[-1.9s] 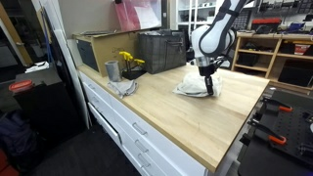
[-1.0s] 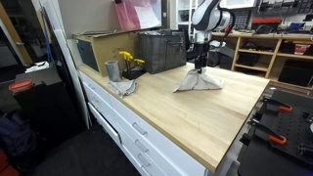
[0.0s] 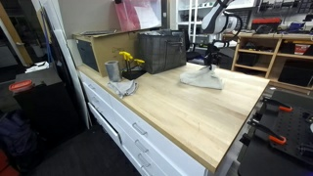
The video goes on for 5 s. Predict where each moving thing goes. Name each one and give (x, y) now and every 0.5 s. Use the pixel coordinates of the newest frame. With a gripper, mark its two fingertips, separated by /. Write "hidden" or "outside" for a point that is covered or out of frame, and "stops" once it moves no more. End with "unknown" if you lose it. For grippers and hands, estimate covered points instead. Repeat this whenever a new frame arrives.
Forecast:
white cloth: (202, 79) (207, 79) stops
gripper: (212, 71)/(211, 71) (222, 72)/(220, 73) (231, 76)/(226, 77) (225, 65)/(215, 68) (210, 61)/(200, 64) (205, 67)/(196, 71) (200, 70)/(195, 72) (199, 72)/(195, 74) (196, 73)/(196, 73) (196, 68)/(195, 68) (198, 64)/(194, 65)

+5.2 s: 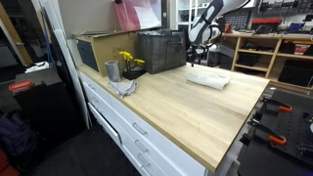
white cloth: (208, 80) (208, 80) (208, 80) (208, 80) (206, 82) (205, 83) (203, 86) (203, 87) (207, 85) stops
gripper: (199, 65)/(193, 66) (205, 66)/(195, 69) (210, 75)/(202, 77) (209, 78)/(208, 78) (211, 81)/(211, 82) (208, 83)/(208, 83) (204, 88)/(204, 88) (205, 90)/(204, 90) (212, 84)/(212, 85) (212, 79)/(212, 79) (210, 73)/(209, 73)

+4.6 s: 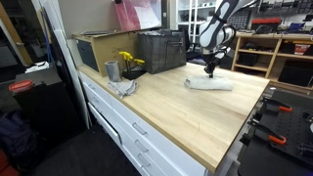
gripper: (211, 78)/(211, 78) (209, 74)/(208, 74) (209, 75)/(201, 76) (218, 76)/(205, 77) (219, 84)/(205, 84) (218, 84)/(205, 84) (216, 83)/(206, 86) (213, 83)/(208, 87) (212, 81)/(210, 86) (213, 72)/(208, 78) (204, 76)/(199, 83)

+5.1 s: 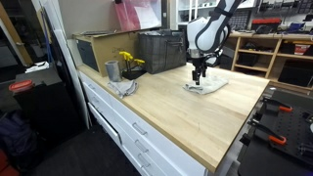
gripper: (203, 77)/(198, 85) (203, 83)/(197, 91) (199, 85)/(192, 94) (199, 84)/(192, 93) (199, 86)/(196, 90) (198, 88)/(197, 90) (195, 87)/(194, 89) (205, 80)/(204, 81) (211, 77)/(210, 77) (211, 80)/(205, 81) (206, 67)/(199, 71)

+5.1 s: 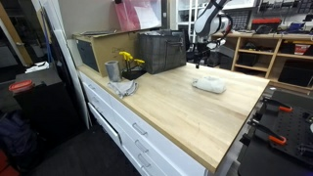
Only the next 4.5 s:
gripper: (205, 64)/(198, 68) (210, 65)/(202, 69) (216, 69)/(207, 72) (218, 58)/(208, 61) (221, 52)/(211, 54) (220, 52)/(211, 54) (215, 40)/(205, 42) (217, 29)/(207, 30) (216, 25)/(206, 25) (214, 23)/(204, 23)

